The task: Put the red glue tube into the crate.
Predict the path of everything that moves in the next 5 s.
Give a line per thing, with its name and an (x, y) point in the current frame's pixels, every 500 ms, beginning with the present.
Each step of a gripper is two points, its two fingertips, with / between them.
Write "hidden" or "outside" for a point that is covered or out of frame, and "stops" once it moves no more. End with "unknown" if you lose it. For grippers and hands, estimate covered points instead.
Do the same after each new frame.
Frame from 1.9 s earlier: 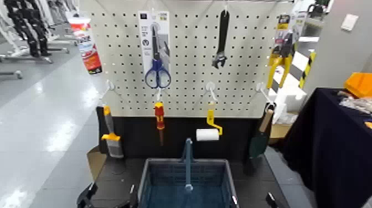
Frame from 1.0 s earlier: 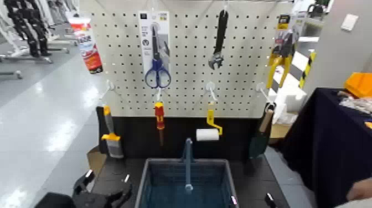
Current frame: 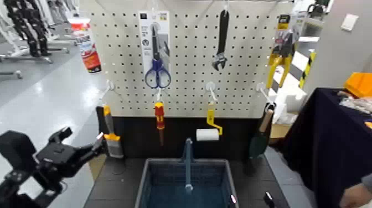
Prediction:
red glue tube: (87, 48) (87, 48) (87, 48) (87, 48) (88, 48) (87, 48) (87, 48) (89, 46) (88, 31) (92, 22) (103, 28)
left gripper: (69, 130)/(102, 135) (63, 110)/(95, 118) (61, 91)/(91, 102) (65, 73)/(91, 87) (70, 58)/(93, 75) (77, 54)/(98, 70) (80, 56)/(103, 64) (90, 55)/(102, 60) (94, 39)/(100, 43) (97, 31)/(104, 35) (109, 37)/(116, 42)
right gripper: (232, 196)/(267, 194) (230, 195)/(265, 193) (229, 194)/(263, 191) (228, 193)/(261, 190) (226, 192)/(260, 189) (224, 192)/(258, 188) stops

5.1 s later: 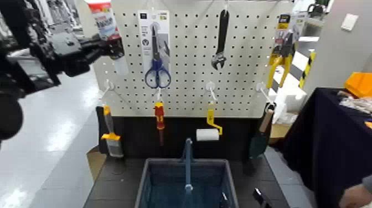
red glue tube: (109, 33) (129, 57) (148, 90) (157, 116) (167, 142) (169, 162) (169, 180) (169, 199) (162, 200) (154, 202) (154, 202)
left gripper: (115, 42)/(121, 46) (135, 69)/(142, 74) (152, 99)/(159, 103) (162, 124)/(168, 127) (171, 148)/(177, 152) (171, 157)/(179, 162) (169, 161)/(180, 169) (167, 166)/(181, 176) (139, 158)/(162, 169) (112, 150)/(144, 162) (87, 196)/(128, 198)
right gripper: (223, 193)/(256, 189) (223, 194)/(255, 190) (222, 195)/(254, 190) (222, 195)/(254, 190) (222, 195)/(254, 191) (222, 195)/(254, 191) (222, 195)/(254, 191) (222, 195)/(254, 191) (223, 196)/(256, 191) (224, 196)/(258, 192) (231, 200)/(267, 196)

